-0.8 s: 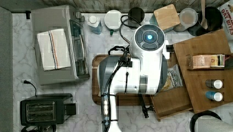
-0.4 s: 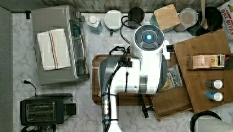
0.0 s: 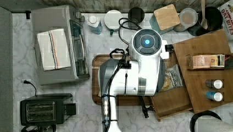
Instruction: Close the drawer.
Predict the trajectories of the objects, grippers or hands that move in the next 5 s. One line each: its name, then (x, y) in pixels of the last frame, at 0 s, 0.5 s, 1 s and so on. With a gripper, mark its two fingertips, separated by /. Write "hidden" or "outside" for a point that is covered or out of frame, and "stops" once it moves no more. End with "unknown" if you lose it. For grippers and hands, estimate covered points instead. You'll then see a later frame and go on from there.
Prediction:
wooden drawer with black handle: (170, 83) (170, 83) (170, 83) (170, 83) (170, 83) (170, 83) (172, 82) (175, 81) (180, 79) (187, 77) (194, 75)
bag of potato chips: (166, 80) (166, 80) (166, 80) (166, 80) (166, 80) (166, 80) (167, 79) (169, 79) (173, 78) hidden hidden
gripper: (140, 61)/(137, 59) (134, 63)/(131, 61) (121, 71)/(118, 71) (121, 74)/(118, 74) (122, 82)/(120, 83) (129, 94)/(127, 95) (141, 99)/(138, 99) (142, 94)/(139, 95) (146, 92)/(144, 93) (161, 82)/(159, 84) (169, 76)/(167, 77)

